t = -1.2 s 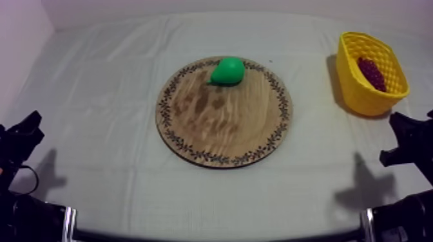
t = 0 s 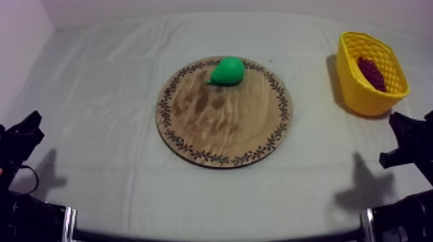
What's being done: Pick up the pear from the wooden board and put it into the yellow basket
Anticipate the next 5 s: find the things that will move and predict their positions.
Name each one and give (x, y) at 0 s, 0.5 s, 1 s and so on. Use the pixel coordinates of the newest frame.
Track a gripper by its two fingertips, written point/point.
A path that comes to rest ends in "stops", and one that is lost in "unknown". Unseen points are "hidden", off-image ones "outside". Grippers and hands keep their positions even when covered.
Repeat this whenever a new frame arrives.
robot's right gripper: (395, 119)/(396, 119) (394, 119)/(395, 119) (401, 102)/(401, 102) (407, 44)/(407, 43) outside outside outside (250, 16)/(250, 14) (240, 37)/(245, 8) (238, 54)/(242, 17) (235, 71)/(236, 37)

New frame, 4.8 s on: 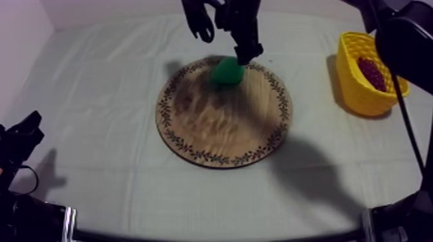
green pear: (228, 72) (227, 72) (224, 71) (227, 55) (244, 19) hidden (378, 15) (385, 53) (366, 78) (363, 81) (363, 81)
robot's right gripper: (236, 63)/(238, 28) (232, 78)/(233, 46) (231, 82)/(232, 57) (232, 67)/(234, 44) (261, 18)/outside outside (375, 13)/(398, 10) (374, 59)/(398, 57) (366, 64)/(399, 62) (393, 45)/(413, 44) (408, 50)/(417, 50)

